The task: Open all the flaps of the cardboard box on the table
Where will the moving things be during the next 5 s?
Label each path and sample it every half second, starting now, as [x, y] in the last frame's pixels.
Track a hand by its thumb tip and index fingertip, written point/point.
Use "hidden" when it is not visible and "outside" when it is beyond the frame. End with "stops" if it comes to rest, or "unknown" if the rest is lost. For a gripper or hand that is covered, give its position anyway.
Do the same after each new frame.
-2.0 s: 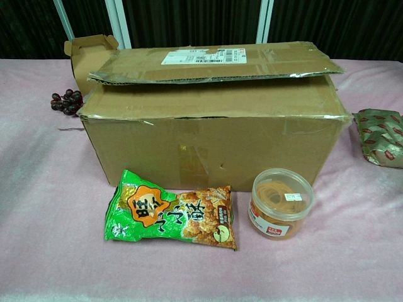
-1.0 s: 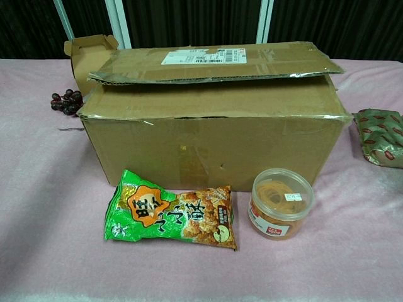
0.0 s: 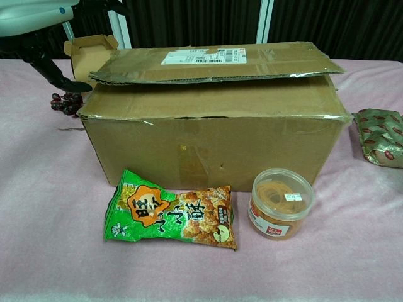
left robot hand: [90, 87]/[128, 14] [121, 79]/[157, 8] [125, 3]/[161, 0] outside outside outside outside outside outside outside outside
right robot hand: outside outside outside outside outside outside outside outside [300, 19]/[269, 15] [299, 31]/[269, 25] [299, 42]/[269, 34]

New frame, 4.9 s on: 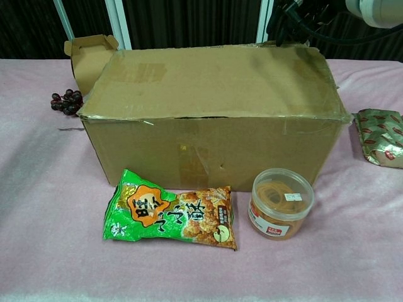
large cardboard box: [213, 116] [213, 116] [213, 118] [212, 119] [210, 120] [209, 120] [205, 121] [202, 123] stops
green snack bag: [169, 214] [169, 214] [169, 215] [168, 216] [167, 219] [167, 220] [166, 222] [165, 225] stops
clear jar of rubber bands: [281, 204] [281, 204] [281, 206] [281, 207] [280, 208] [280, 208] [280, 210] [280, 210] stops
right robot hand: [300, 40]/[269, 33] [297, 47]/[269, 39] [297, 51]/[268, 40] [293, 49]/[264, 35] [283, 30]/[254, 17] [277, 2]/[253, 0] outside outside outside outside [256, 4]/[242, 0]

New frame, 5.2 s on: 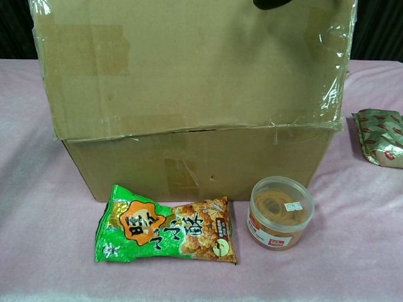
left robot hand: outside outside outside outside outside outside outside outside outside [76, 8]/[125, 5] [163, 41]/[209, 43]
right robot hand: [256, 4]/[242, 0] [259, 10]/[242, 0] [256, 11]/[239, 0] [258, 9]/[242, 0] [282, 8]/[263, 4] [314, 21]/[293, 13] outside outside outside outside outside

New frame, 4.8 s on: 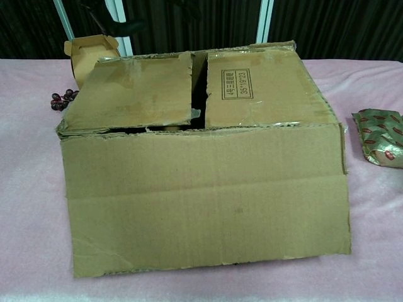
left robot hand: [144, 25]/[198, 19] [192, 65]/[226, 79] [211, 68]/[225, 94] [205, 65]/[205, 95] [197, 35]/[199, 60] [169, 2]/[173, 26] outside outside outside outside outside

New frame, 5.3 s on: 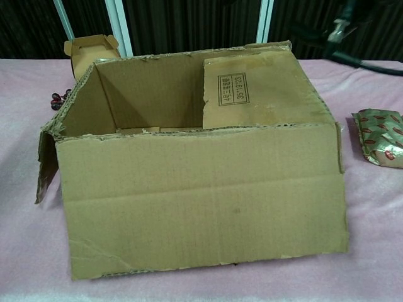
large cardboard box: [198, 132] [198, 132] [198, 132] [202, 133] [206, 134] [209, 132] [212, 133] stops
right robot hand: [292, 26]/[242, 3] [215, 66]/[186, 81] [197, 91]/[197, 108] [208, 90]/[213, 103] [221, 81]/[226, 92] [231, 62]/[232, 73] [244, 43]/[243, 55] [261, 23]/[253, 37] [282, 5]/[267, 15] [296, 0]/[278, 1] outside

